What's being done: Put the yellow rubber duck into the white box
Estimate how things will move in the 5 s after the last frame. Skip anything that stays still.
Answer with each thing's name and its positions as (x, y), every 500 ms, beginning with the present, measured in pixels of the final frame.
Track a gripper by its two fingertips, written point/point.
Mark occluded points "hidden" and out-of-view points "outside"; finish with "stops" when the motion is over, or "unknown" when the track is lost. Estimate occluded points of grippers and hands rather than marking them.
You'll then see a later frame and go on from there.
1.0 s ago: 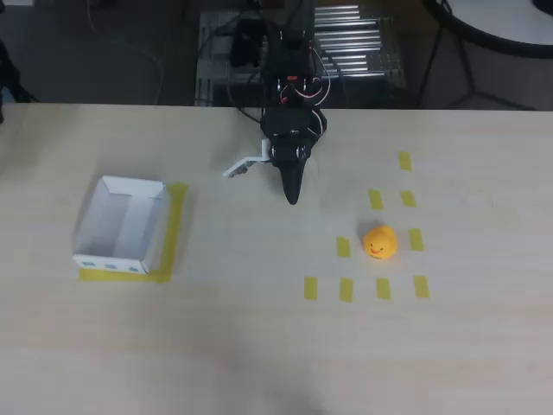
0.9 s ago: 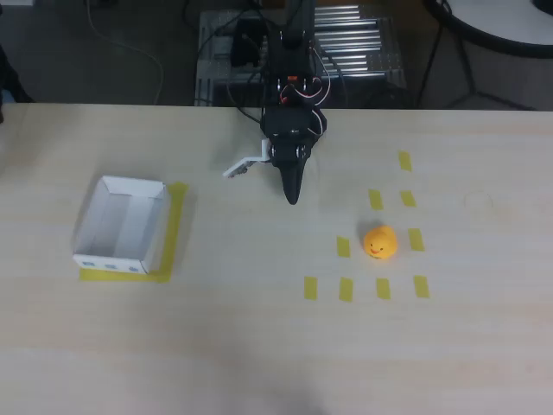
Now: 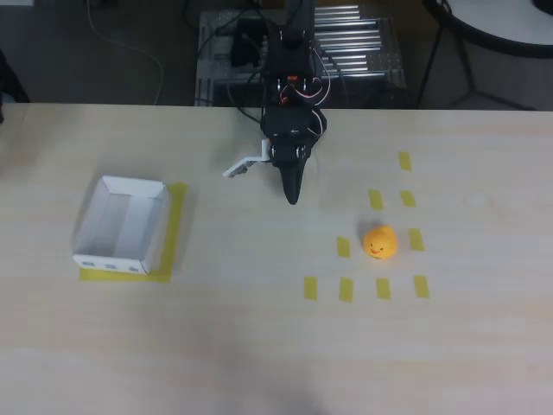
yellow rubber duck: (380, 242) (380, 242) (380, 242) (380, 242) (380, 242) (380, 242) (380, 242) (378, 241) (366, 235) (291, 213) (136, 172)
gripper: (294, 205)/(294, 205) (294, 205)/(294, 205) (294, 205)/(294, 205) (294, 205)/(294, 205) (302, 187)/(302, 187) (338, 189)/(364, 212) (353, 211)/(388, 241) (361, 228)/(385, 249) (366, 235)/(374, 242) (243, 175)/(242, 177) (121, 153)/(113, 155)

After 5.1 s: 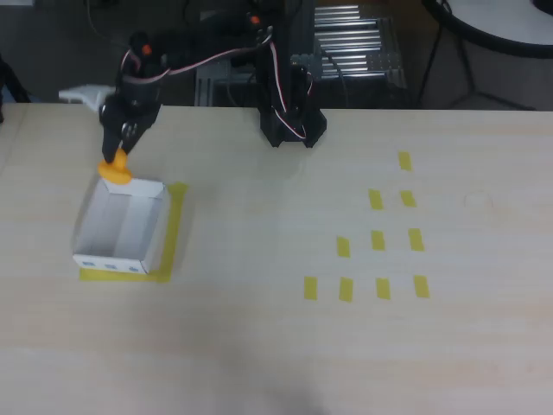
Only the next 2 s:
yellow rubber duck: (115, 167) (116, 206) (116, 229) stops
gripper: (122, 159)/(114, 162) (124, 197)/(117, 202) (124, 205)/(112, 214) (255, 157)/(255, 157) (296, 201)/(296, 201)

